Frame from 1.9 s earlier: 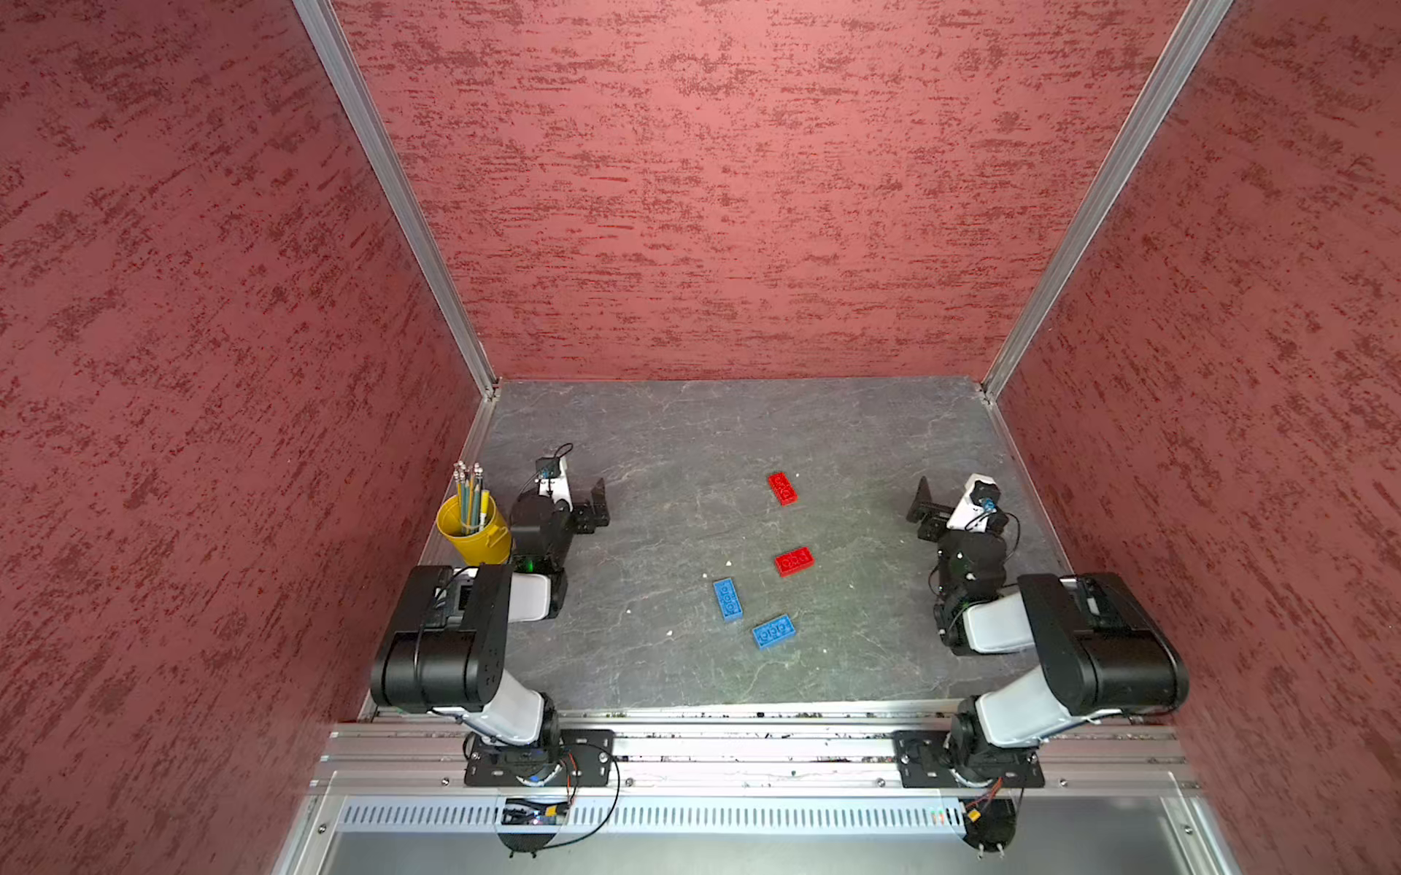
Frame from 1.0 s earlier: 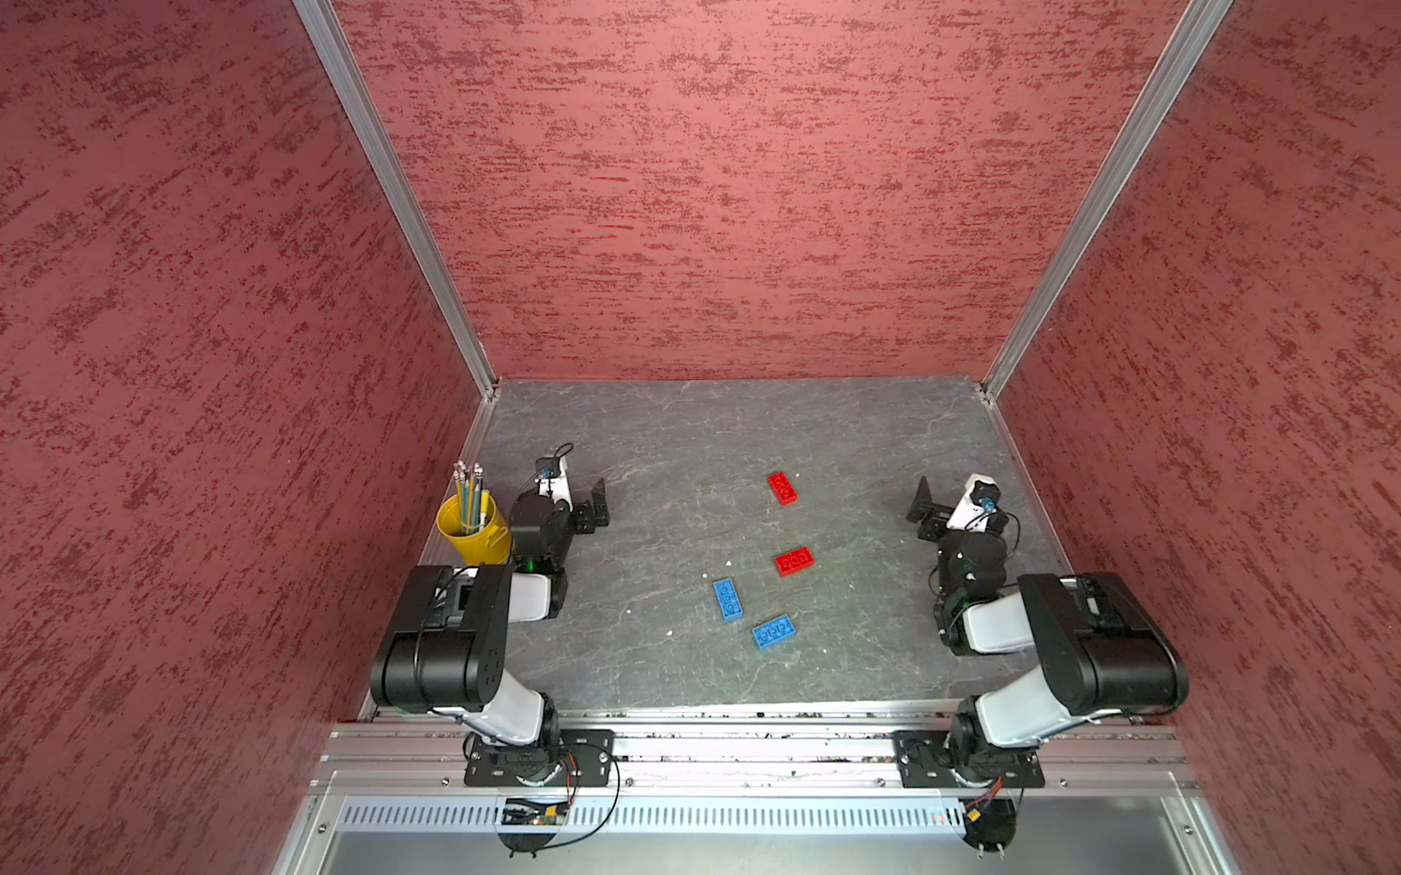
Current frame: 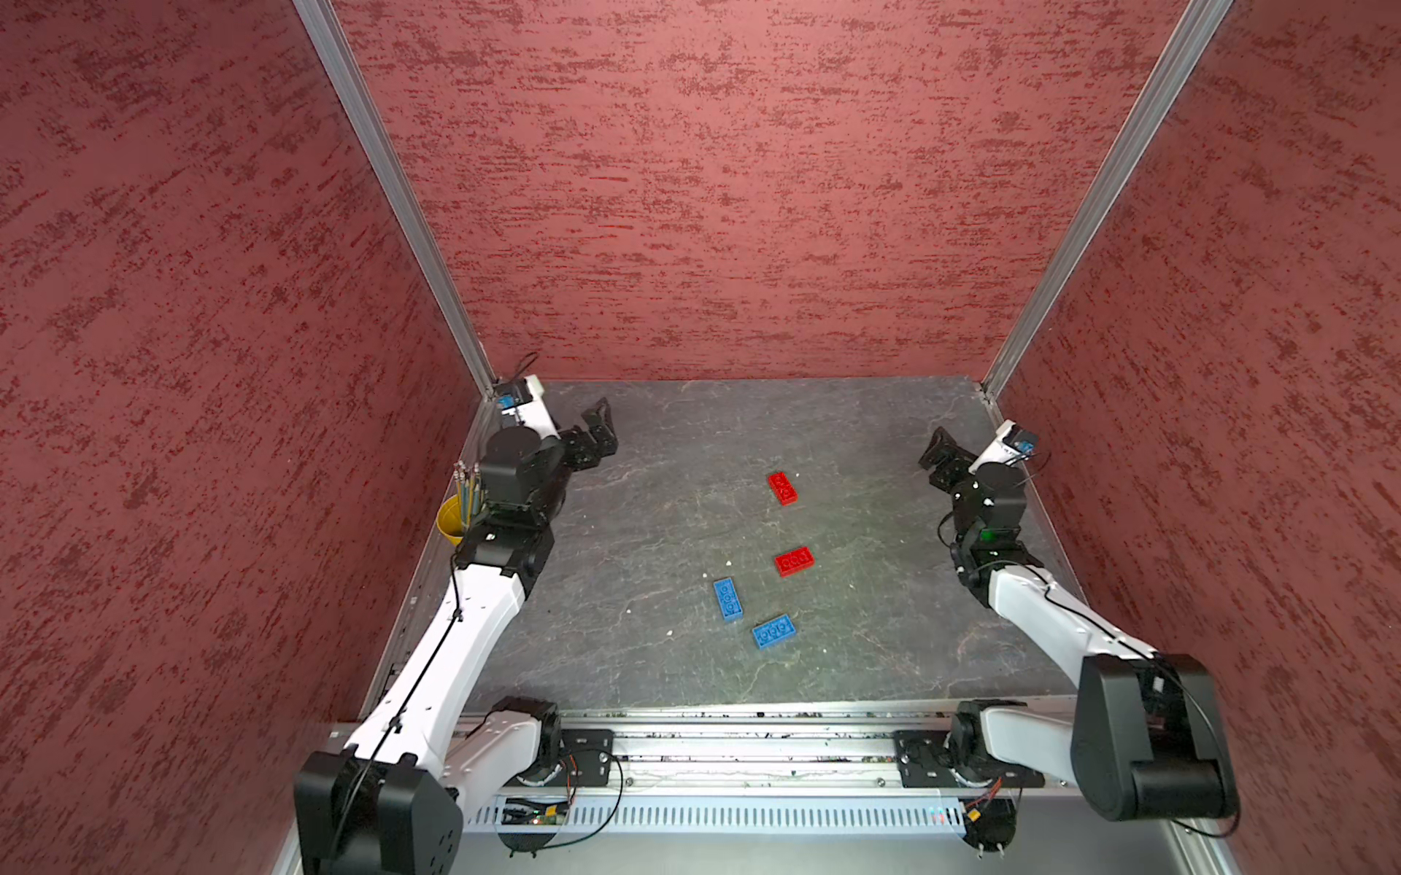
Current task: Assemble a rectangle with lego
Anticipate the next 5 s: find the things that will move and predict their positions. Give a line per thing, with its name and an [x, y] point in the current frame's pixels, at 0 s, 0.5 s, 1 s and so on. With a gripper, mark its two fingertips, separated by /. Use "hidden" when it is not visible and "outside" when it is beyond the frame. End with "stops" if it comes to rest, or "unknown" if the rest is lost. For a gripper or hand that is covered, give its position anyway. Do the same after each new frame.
robot's left gripper: [554, 417]/[607, 403] [692, 583]/[751, 589] [685, 611]/[734, 608] [702, 597]/[739, 591] [712, 598]/[731, 594] [720, 587]/[734, 586] [716, 530]/[745, 531] [721, 570]/[758, 597] [710, 586]/[737, 620] [705, 574]/[726, 602] [711, 578]/[726, 593]
robot's right gripper: [941, 430]/[987, 455] [921, 467]/[961, 488] [905, 477]/[944, 496] [899, 481]/[937, 499] [895, 479]/[932, 496] [894, 479]/[931, 496] [886, 459]/[921, 476] [883, 462]/[916, 479] stops

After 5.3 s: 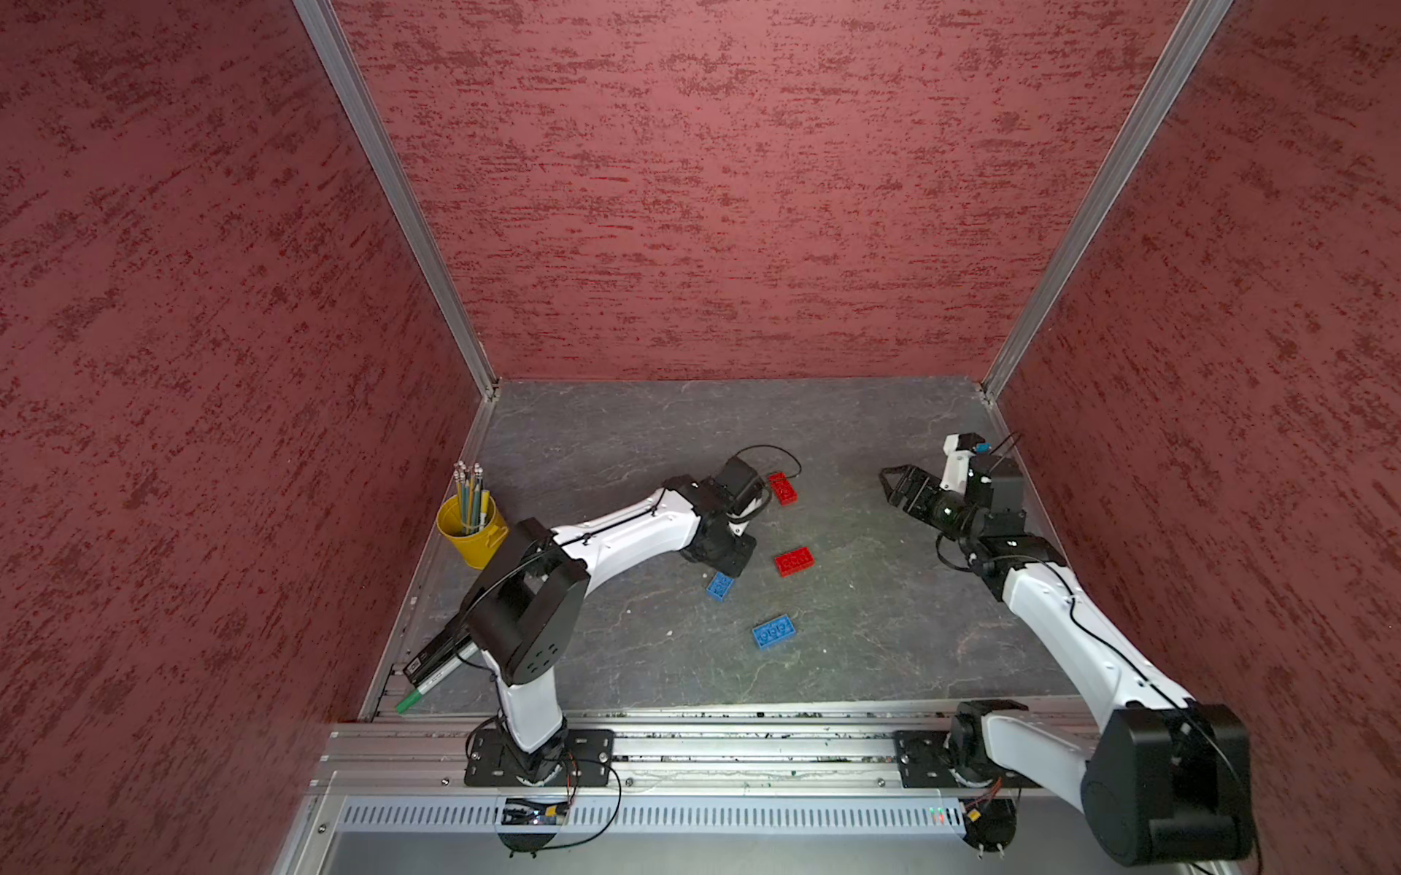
blue lego brick: [720, 584] [720, 584] [720, 584] hidden hidden [756, 468] [779, 470] stops
robot's left gripper: [722, 557]/[740, 567] [721, 553]/[751, 567] [715, 571]/[742, 587] [716, 579]/[733, 589] [730, 561]/[744, 567] [740, 454]/[750, 453] [776, 481]/[783, 480] stops
robot's right gripper: [880, 473]/[914, 491] [876, 472]/[909, 488] [876, 472]/[909, 488] [876, 472]/[909, 488] [873, 473]/[905, 488] [834, 471]/[848, 469] [803, 471]/[804, 466] stops

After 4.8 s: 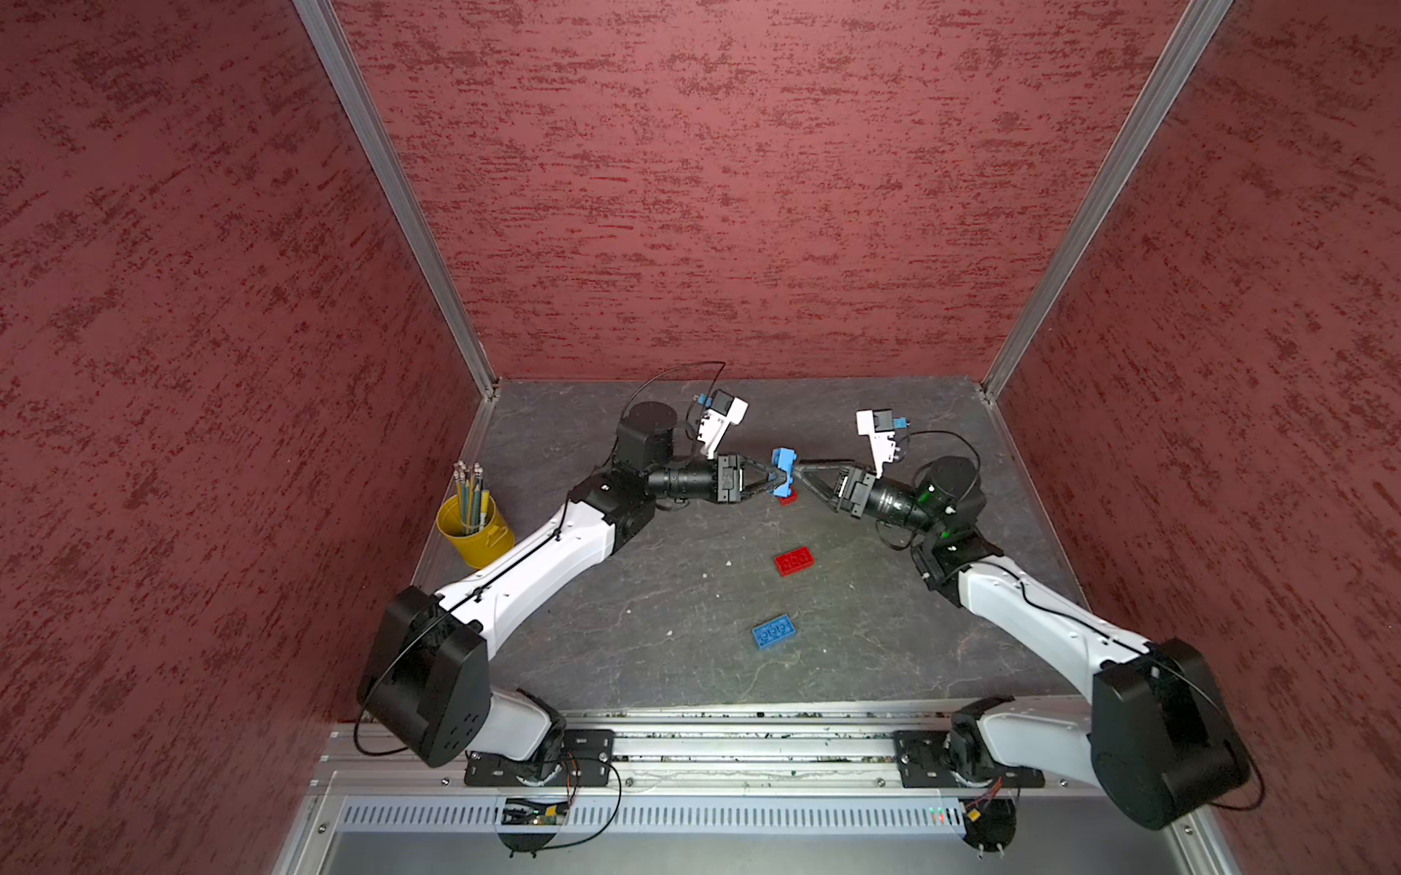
blue lego brick: [784, 472] [792, 478] [802, 485] [801, 486] [777, 467] [736, 519] [724, 520] stops
robot's left gripper: [778, 477]/[785, 477] [788, 486]/[795, 487] [797, 489]/[804, 491] [791, 487]/[806, 491] [656, 464]/[700, 456] [569, 509]/[618, 483] [570, 516]/[618, 490] [617, 512]/[670, 505] [616, 512]/[669, 506] [607, 525]/[657, 511] [609, 525]/[657, 510]
robot's right gripper: [794, 467]/[799, 464] [795, 466]/[796, 463] [795, 466]/[795, 464] [794, 466]/[796, 465] [770, 447]/[779, 444] [723, 507]/[736, 503] [718, 503]/[735, 504] [710, 493]/[745, 485] [710, 502]/[735, 459] [709, 528]/[728, 485] [724, 543]/[733, 495]

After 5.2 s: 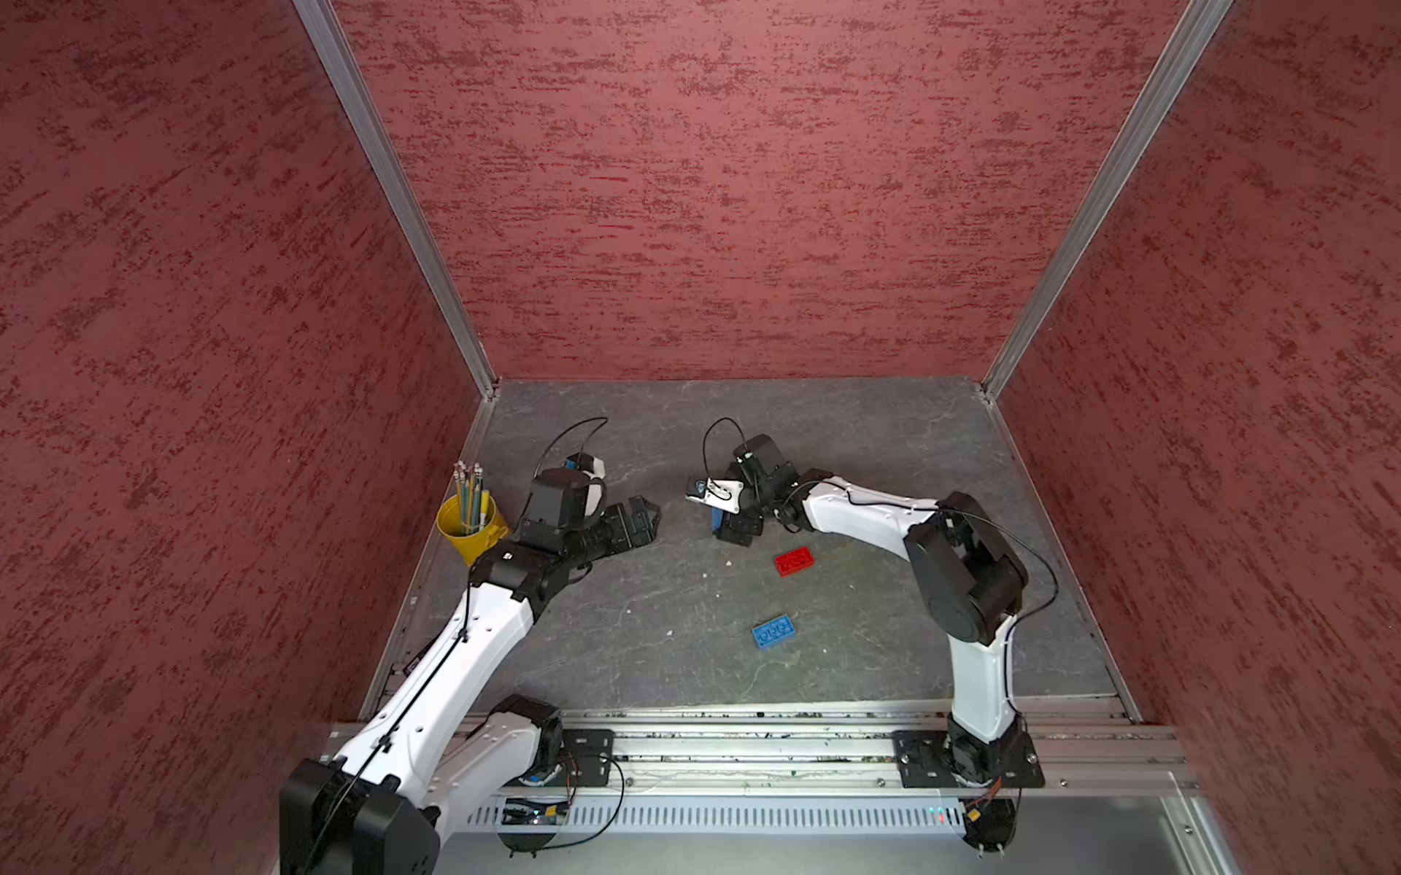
blue lego brick: [716, 516] [716, 518] hidden hidden hidden [718, 514] hidden hidden [757, 516] stops
robot's left gripper: [611, 527]/[659, 512] [610, 526]/[657, 512] [610, 528]/[656, 513] [609, 526]/[655, 511] [608, 526]/[654, 511] [606, 525]/[652, 510] [602, 528]/[648, 511] [598, 529]/[644, 511] [642, 503]/[694, 499] [757, 466]/[805, 488] [768, 476]/[804, 508]
robot's right gripper: [717, 530]/[726, 484] [713, 539]/[721, 497] [710, 535]/[719, 498] [711, 533]/[722, 496] [711, 532]/[721, 504] [715, 522]/[733, 499] [740, 504]/[769, 508] [744, 504]/[777, 515] [756, 479]/[797, 488] [851, 510]/[890, 527] [829, 517]/[865, 532]

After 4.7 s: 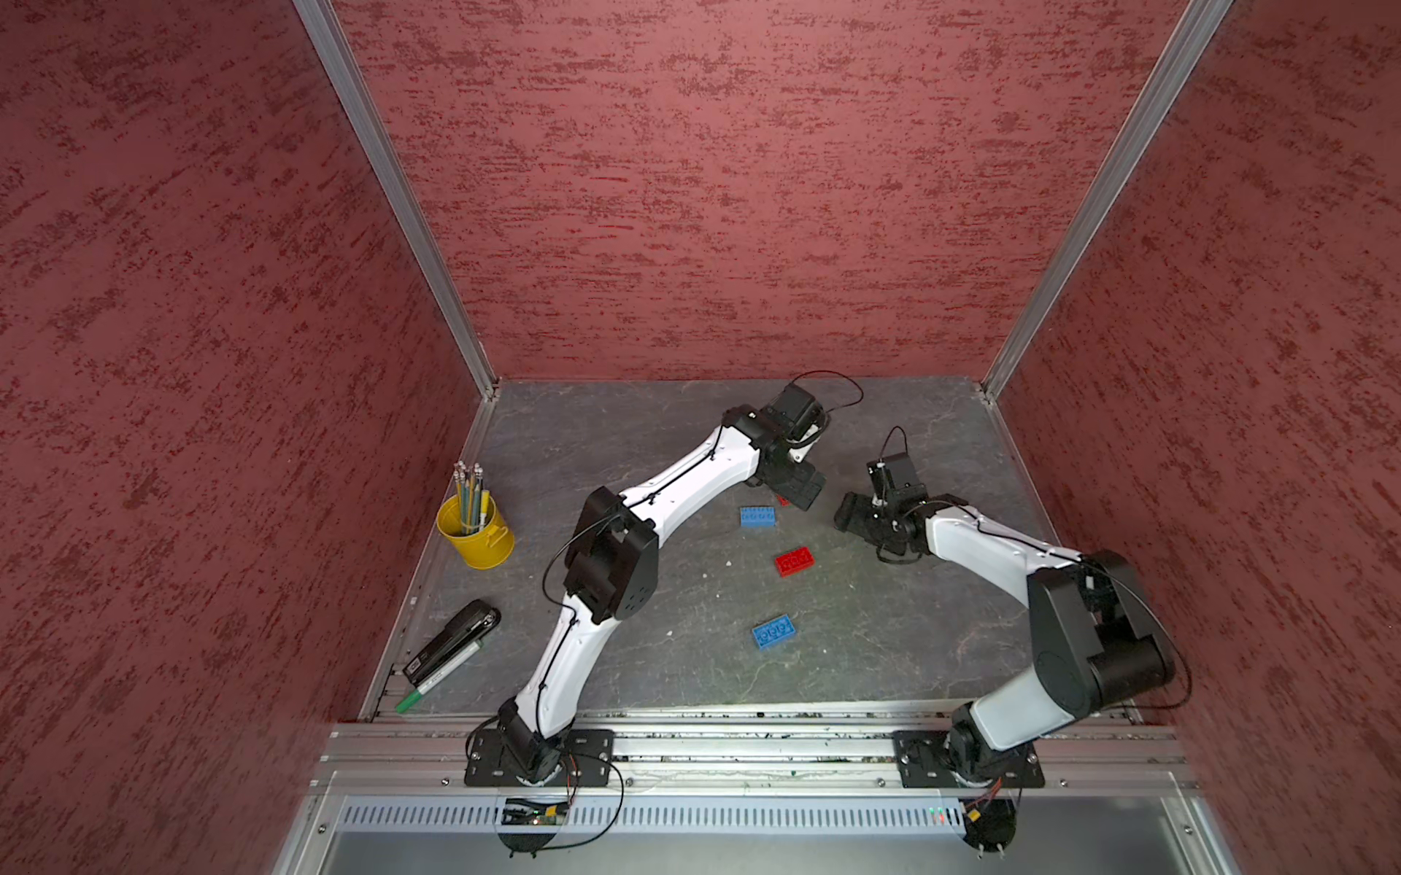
red lego brick: [781, 488] hidden hidden [781, 488] hidden hidden hidden [753, 501] [748, 497] stops
robot's left gripper: [768, 469]/[811, 496] [763, 477]/[796, 511] [767, 467]/[798, 500] [692, 448]/[740, 458] [639, 496]/[687, 489] [643, 494]/[690, 487] [662, 494]/[710, 496] [731, 481]/[770, 527] [738, 481]/[774, 535] [719, 463]/[760, 513] [722, 468]/[760, 519]
robot's right gripper: [838, 517]/[876, 534] [826, 526]/[862, 542] [826, 534]/[860, 549] [813, 491]/[841, 501] [774, 477]/[802, 479] [770, 496]/[794, 494] [777, 487]/[789, 486] [756, 483]/[764, 482] [746, 502]/[749, 502] stops

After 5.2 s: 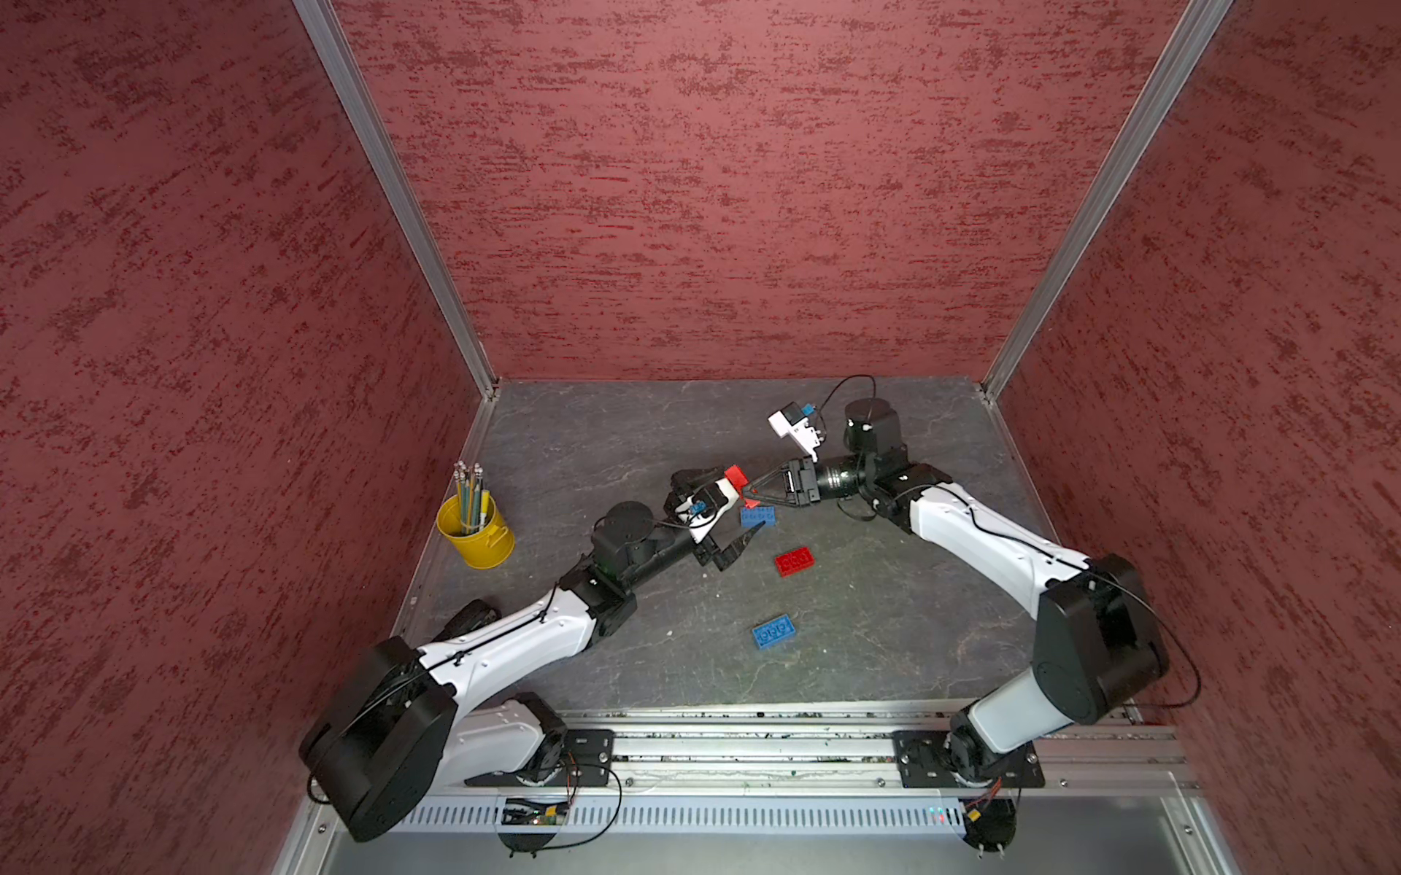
red lego brick: [742, 486] [739, 486] [738, 488] [737, 494] [734, 526] [727, 569] hidden hidden [690, 591] stops
robot's left gripper: [725, 470]/[762, 522] [729, 467]/[764, 514] [726, 464]/[761, 508] [730, 471]/[757, 504] [730, 507]/[752, 541] [716, 547]/[733, 582] [715, 561]/[728, 595] [714, 557]/[730, 596] [675, 480]/[719, 514] [586, 488]/[633, 473] [596, 505]/[641, 485]
robot's right gripper: [744, 492]/[746, 493] [739, 495]/[740, 497] [738, 495]/[739, 497] [737, 496]/[738, 498] [749, 457]/[757, 461] [795, 438]/[818, 444] [807, 458]/[832, 464] [809, 463]/[835, 469] [810, 463]/[834, 470] [769, 504]/[793, 517] [747, 500]/[768, 520]

